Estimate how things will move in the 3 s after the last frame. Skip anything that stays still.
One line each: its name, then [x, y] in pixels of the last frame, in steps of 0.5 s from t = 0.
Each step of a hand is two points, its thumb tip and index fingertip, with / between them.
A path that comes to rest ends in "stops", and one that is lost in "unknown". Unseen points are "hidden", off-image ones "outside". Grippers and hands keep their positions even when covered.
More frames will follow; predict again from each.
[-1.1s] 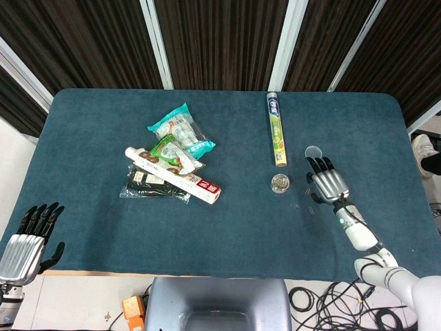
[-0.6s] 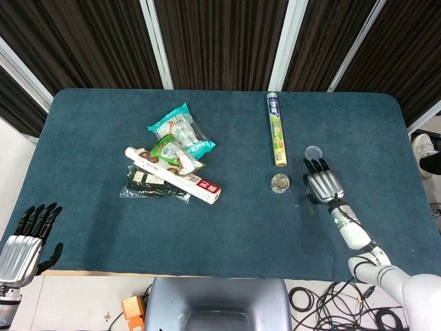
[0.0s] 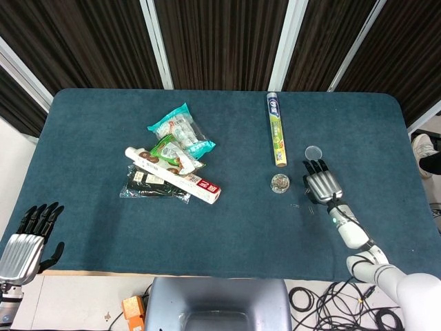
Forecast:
small metal paper clip: [307, 191] [307, 191] [302, 186] [286, 181] [279, 181] stops
right hand: [307, 192]/[307, 187] [307, 192]/[307, 189] [301, 187]/[303, 185] [285, 182]/[287, 179] [282, 181]/[281, 176] [306, 196]/[304, 177] [339, 217]/[338, 181]

